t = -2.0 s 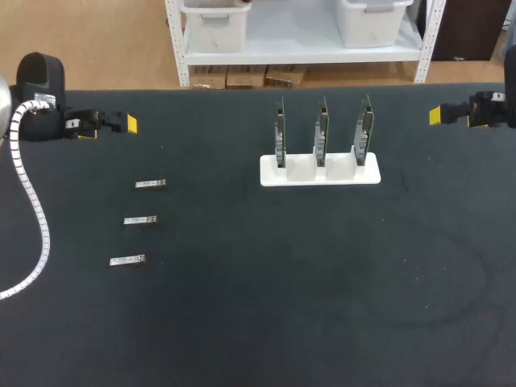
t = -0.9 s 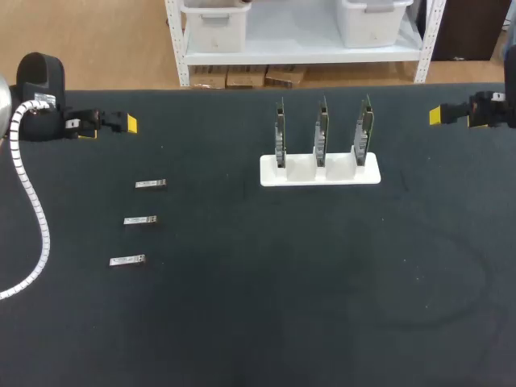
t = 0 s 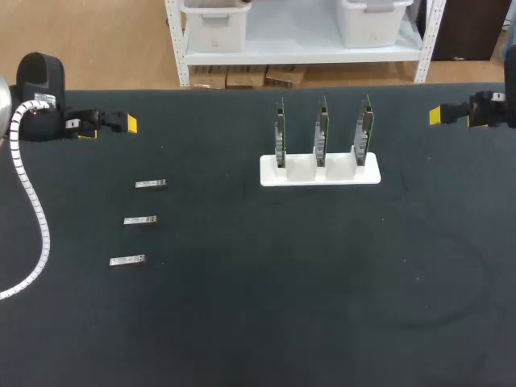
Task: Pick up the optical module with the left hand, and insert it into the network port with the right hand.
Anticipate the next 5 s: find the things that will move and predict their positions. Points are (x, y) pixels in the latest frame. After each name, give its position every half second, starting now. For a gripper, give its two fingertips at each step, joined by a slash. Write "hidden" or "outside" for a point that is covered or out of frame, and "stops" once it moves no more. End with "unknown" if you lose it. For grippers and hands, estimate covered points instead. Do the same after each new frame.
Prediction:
robot's left gripper: (95, 133)/(132, 128) (97, 125)/(134, 132) (104, 136)/(131, 165) (114, 136)/(138, 171) (123, 135)/(134, 178) (130, 149)/(136, 190) (138, 158)/(144, 199) (138, 157)/(139, 198) (138, 161)/(141, 199) (138, 167)/(140, 204) (137, 168)/(142, 203)

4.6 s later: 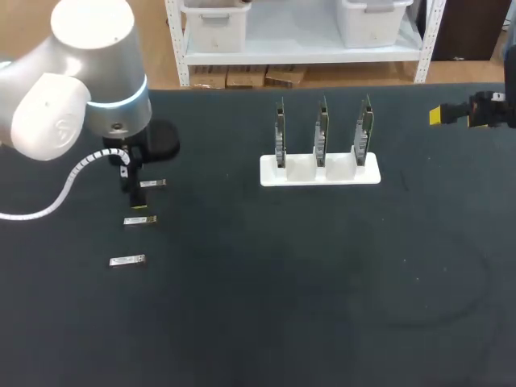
silver optical module: (151, 184) (151, 184) (151, 184) (151, 184) (152, 183) (165, 149) (173, 83) (166, 67) (204, 52) (218, 51) (253, 55)
robot's left gripper: (138, 167)/(140, 204) (137, 168)/(143, 203) (138, 169)/(144, 203) (138, 171)/(144, 203) (140, 183)/(141, 190) (153, 163)/(155, 167) (160, 87)/(163, 90) (150, 81)/(152, 83) (205, 67)/(206, 71) (220, 63)/(221, 67) (254, 68)/(255, 72)

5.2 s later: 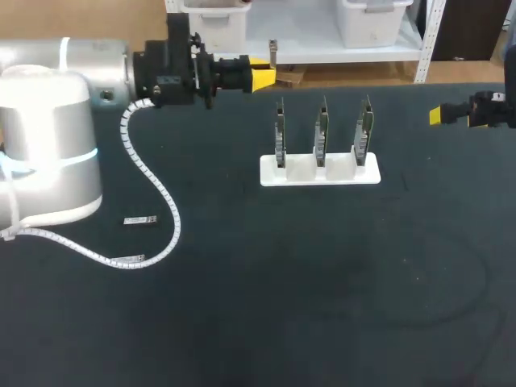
silver optical module: (272, 57) (277, 60) (281, 66) (282, 71) (282, 73) (283, 75) (284, 72) (285, 73) (285, 76) (281, 79) (281, 80)
robot's left gripper: (271, 70)/(273, 74) (278, 65)/(279, 69) (278, 78)/(278, 82) (280, 83)/(281, 87) (280, 84)/(281, 88) (281, 87)/(281, 90) (282, 83)/(283, 87) (282, 85)/(283, 89) (283, 89)/(284, 92) (280, 91)/(281, 94) (280, 93)/(281, 96)

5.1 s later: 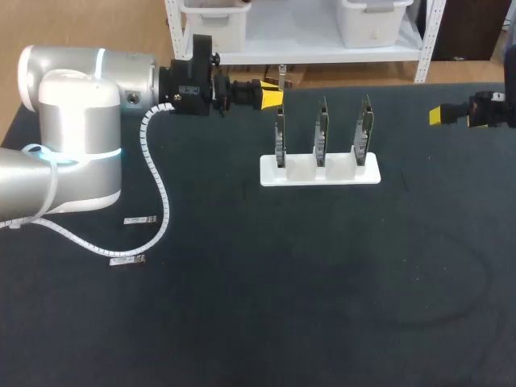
robot's right gripper: (433, 120)/(469, 122) (412, 91)/(444, 79) (401, 86)/(426, 76) (384, 75)/(403, 57) (342, 70)/(350, 51) (329, 85)/(324, 66) (316, 82)/(310, 61) (305, 80)/(298, 58) (292, 75)/(284, 55) (290, 72)/(281, 55) (286, 76)/(279, 59)

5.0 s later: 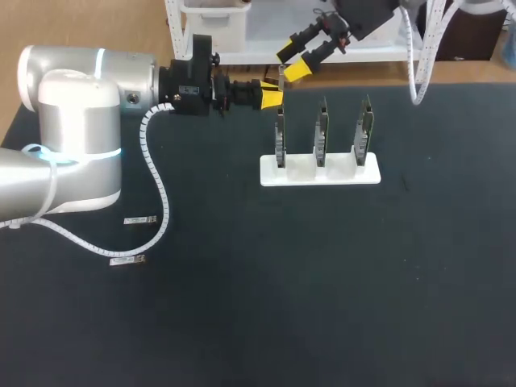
silver optical module: (281, 81) (281, 81) (281, 81) (280, 80) (280, 80) (283, 80) (287, 78) (290, 77) (293, 77) stops
robot's left gripper: (280, 93)/(281, 96) (280, 93)/(281, 96) (280, 93)/(281, 96) (278, 93)/(279, 96) (279, 92)/(281, 98) (277, 84)/(283, 106) (269, 81)/(271, 117) (258, 88)/(263, 122) stops
robot's right gripper: (286, 76)/(279, 59) (276, 79)/(271, 62) (278, 78)/(273, 61) (279, 71)/(277, 66) (279, 69)/(278, 66) (281, 66)/(281, 63) (286, 64)/(286, 61) (289, 64)/(289, 61) (291, 65)/(290, 62) stops

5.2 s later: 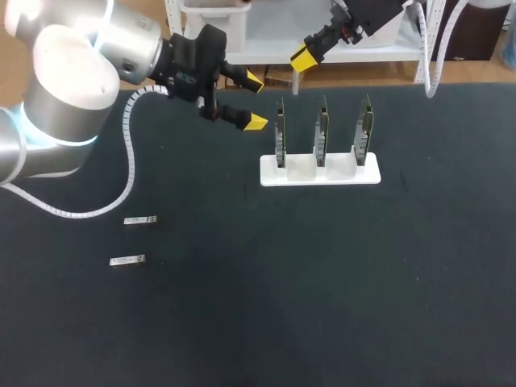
silver optical module: (296, 78) (296, 77) (297, 79) (295, 81) (288, 82) (284, 85) (283, 90) (282, 94) stops
robot's right gripper: (295, 66)/(294, 63) (295, 65)/(294, 62) (295, 67)/(294, 64) (293, 69)/(292, 66) (285, 71)/(285, 67) (281, 75)/(281, 71) (280, 81)/(280, 77) (280, 84)/(280, 80) stops

